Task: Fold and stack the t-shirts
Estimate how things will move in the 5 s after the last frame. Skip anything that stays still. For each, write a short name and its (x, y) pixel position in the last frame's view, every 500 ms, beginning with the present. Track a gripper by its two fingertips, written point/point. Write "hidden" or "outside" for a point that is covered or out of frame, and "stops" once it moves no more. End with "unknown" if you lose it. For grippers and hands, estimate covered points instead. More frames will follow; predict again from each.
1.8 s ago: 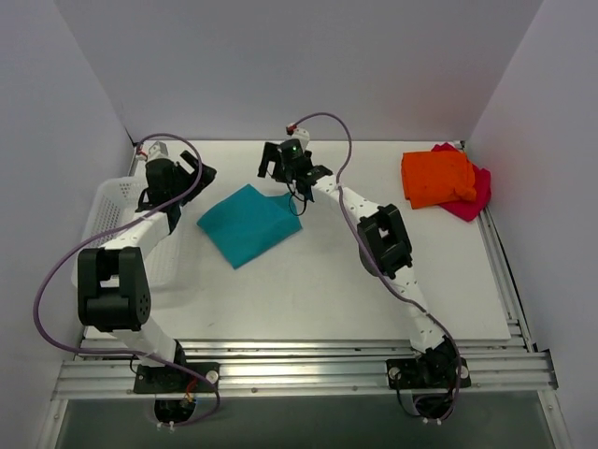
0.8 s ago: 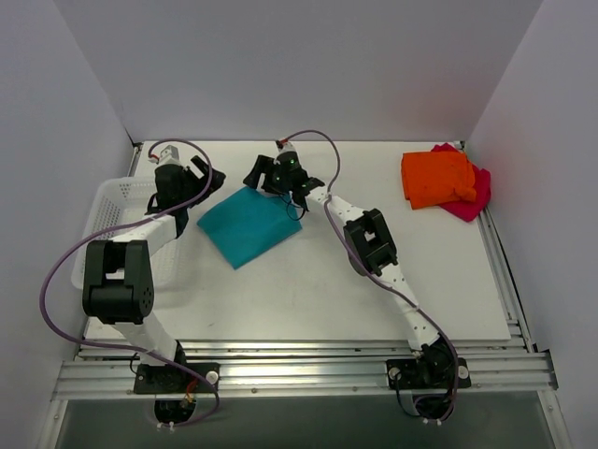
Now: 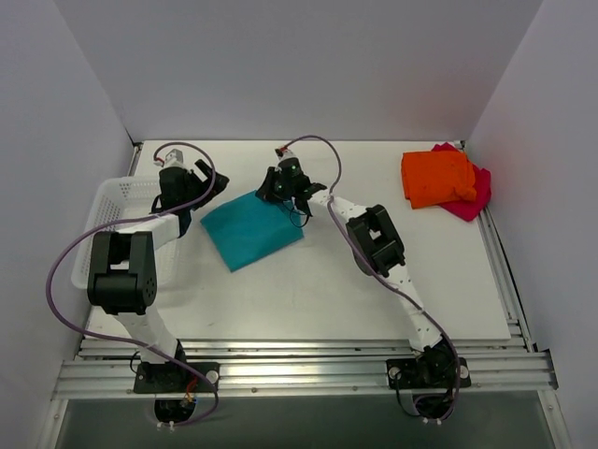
teal t-shirt: (251, 229) (272, 218) (285, 220) (301, 229) (320, 238) (328, 241) (328, 241) (330, 243) (329, 239) (346, 223) (377, 198)
robot's left gripper: (209, 193)/(227, 179) (210, 192)/(228, 178) (216, 192)/(235, 178) (221, 192)/(240, 179) (226, 192)/(246, 180) (228, 193)/(248, 182) stops
robot's right gripper: (255, 194)/(255, 194) (271, 171)/(271, 171) (320, 204)/(320, 204) (336, 216)/(336, 216) (363, 237)/(375, 247) (360, 246)/(385, 266) (347, 255)/(373, 273) (354, 260)/(378, 279) (355, 256)/(356, 257) (362, 241)/(362, 241) (384, 161)/(384, 161)

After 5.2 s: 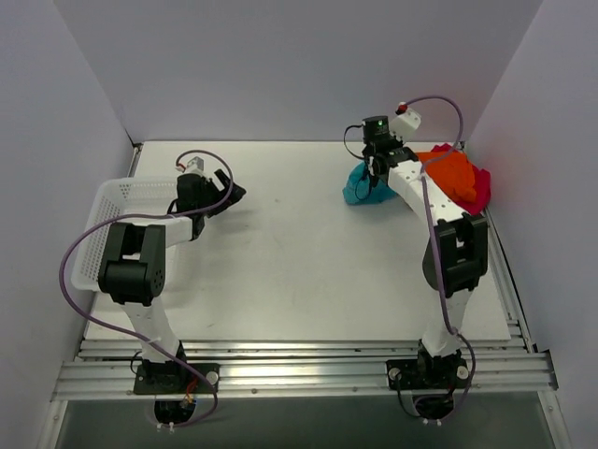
teal t-shirt: (370, 184) (362, 154) (384, 162) (420, 162) (433, 165) (433, 168) (419, 171) (421, 181) stops
robot's right gripper: (378, 151)/(378, 151) (365, 118)/(365, 118) (416, 148)/(416, 148) (472, 158)/(472, 158) (466, 187)/(467, 188) (474, 179)/(486, 206) (442, 158)/(460, 185) (455, 171)/(471, 195) (440, 155)/(458, 181) (434, 169)/(452, 194) (427, 185)/(442, 206)

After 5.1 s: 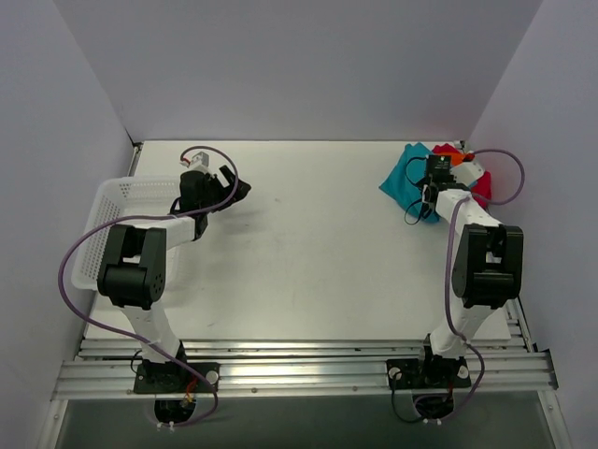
robot's left gripper: (230, 196)/(250, 186) (230, 197)/(250, 186) (229, 197)/(249, 186) (229, 197)/(249, 186) (230, 196)/(250, 185) (231, 197)/(250, 187) (231, 202)/(251, 191) (234, 202)/(253, 192) (234, 201)/(254, 191) (236, 202)/(256, 192) (242, 203)/(262, 193)
robot's right gripper: (430, 190)/(438, 202) (459, 188)/(459, 188) (459, 189)/(462, 194) (466, 166)/(478, 191) (470, 159)/(470, 159) (431, 175)/(431, 175) (430, 152)/(430, 152) (436, 156)/(436, 156) (430, 153)/(430, 153) (423, 131)/(433, 152) (446, 165)/(447, 168)

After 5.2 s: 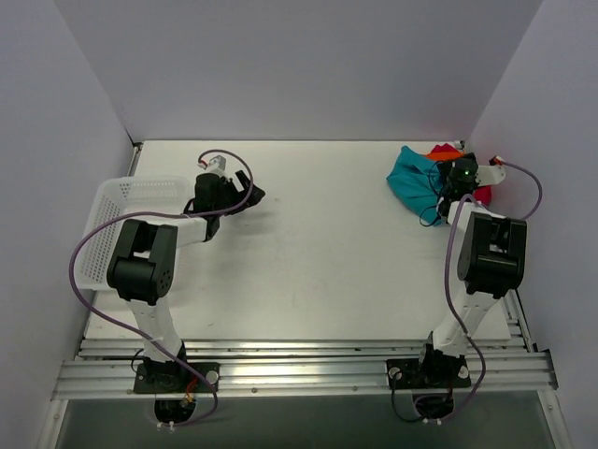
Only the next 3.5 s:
robot's right gripper: (449, 164)/(454, 175) (442, 135)/(451, 156) (419, 137)/(428, 154) (409, 128)/(417, 144) (415, 131)/(428, 149) (429, 122)/(449, 142) (407, 139)/(430, 161) unknown

